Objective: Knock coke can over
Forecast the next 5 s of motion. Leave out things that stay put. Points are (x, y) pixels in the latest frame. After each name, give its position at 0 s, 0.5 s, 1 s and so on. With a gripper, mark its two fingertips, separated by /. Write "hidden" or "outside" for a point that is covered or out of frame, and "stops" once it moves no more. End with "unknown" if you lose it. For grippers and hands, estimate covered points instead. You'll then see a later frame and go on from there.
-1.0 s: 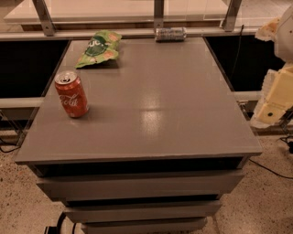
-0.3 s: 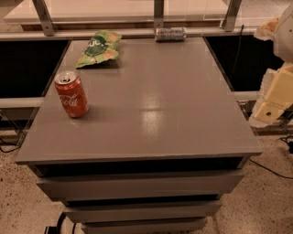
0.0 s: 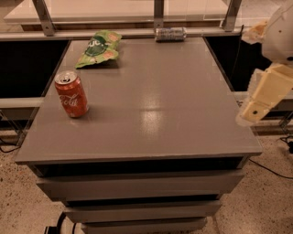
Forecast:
robot gripper: (243, 122)/(244, 38) (185, 118)/(190, 45) (130, 119)/(141, 53) (97, 119)/(114, 61) (73, 117)/(98, 69) (58, 118)/(86, 71) (43, 119)/(73, 73) (45, 119)/(73, 72) (47, 120)/(72, 71) (54, 118)/(70, 68) (61, 113)/(71, 69)

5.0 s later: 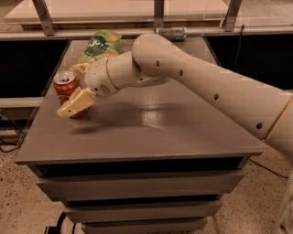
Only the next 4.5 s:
red coke can: (70, 94) (73, 92) (72, 86) (75, 79) (90, 69) (107, 64) (116, 70) (121, 81) (130, 98) (135, 103)
robot gripper: (61, 113)/(71, 69) (65, 103)/(72, 80) (66, 98)/(71, 77) (69, 92)/(75, 70) (85, 83)/(92, 62) (102, 79)/(109, 59) (110, 85)/(117, 65) (115, 94)/(122, 75) (125, 112)/(132, 93) (132, 117)/(137, 97)

